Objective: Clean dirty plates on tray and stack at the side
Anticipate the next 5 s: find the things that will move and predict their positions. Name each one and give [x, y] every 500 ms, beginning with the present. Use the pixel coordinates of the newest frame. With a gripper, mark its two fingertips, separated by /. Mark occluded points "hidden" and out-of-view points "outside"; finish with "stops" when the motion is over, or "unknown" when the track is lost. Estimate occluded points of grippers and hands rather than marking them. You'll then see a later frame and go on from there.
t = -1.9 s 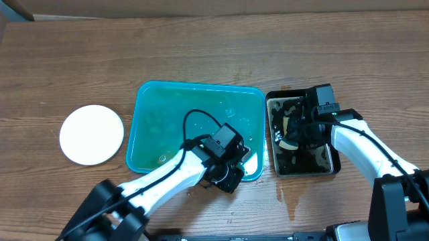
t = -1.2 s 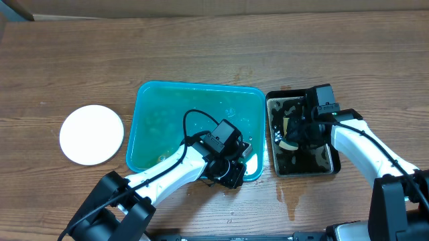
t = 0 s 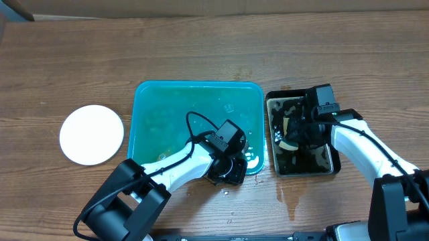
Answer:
black water tub: [303, 133] [308, 132] [312, 131] [299, 131] [307, 124] [311, 127] [308, 129] [302, 131] stops
green and yellow sponge: [290, 134] [294, 136] [298, 138] [284, 142] [288, 135] [293, 140] [288, 142] [283, 141] [287, 136] stops
robot's left gripper: [241, 180]/[242, 180] [241, 171]/[241, 171] [220, 149]/[220, 149] [216, 150]/[216, 150] [216, 150]/[216, 150] [215, 150]/[216, 150] [215, 150]/[216, 150] [215, 150]/[216, 150] [214, 150]/[217, 150] [194, 138]/[208, 139] [152, 147]/[172, 143]
robot's right gripper: [292, 135]/[293, 135] [291, 124]/[291, 124] [297, 144]/[297, 144] [280, 141]/[280, 141] [296, 135]/[296, 135] [296, 143]/[296, 143] [295, 141]/[295, 141] [284, 142]/[284, 142] [282, 132]/[295, 131] [285, 120]/[303, 120] [286, 119]/[319, 123]

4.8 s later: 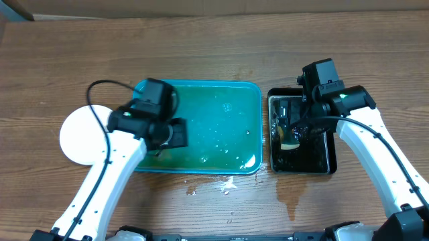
robot's left gripper: [164, 141]/[183, 138] [143, 144]/[165, 141] [119, 159]/[158, 156] [119, 162]/[158, 159] [119, 162]/[158, 159] [119, 162]/[158, 159] [119, 162]/[158, 159] [119, 162]/[158, 159] [119, 162]/[158, 159] [119, 162]/[158, 159] [114, 158]/[152, 152]
robot's right gripper: [281, 118]/[315, 119] [294, 115]/[330, 120] [316, 143]/[354, 148] [316, 145]/[354, 150] [326, 139]/[365, 143] [332, 133]/[369, 133] [318, 133]/[352, 131] [310, 137]/[345, 134] stops

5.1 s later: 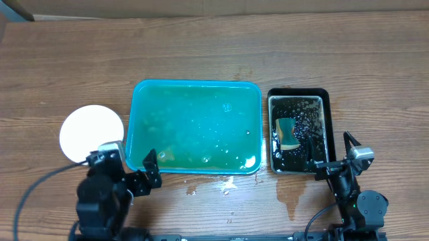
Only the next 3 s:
robot's left gripper: [117, 157]/[153, 151] [125, 141]/[159, 140] stops

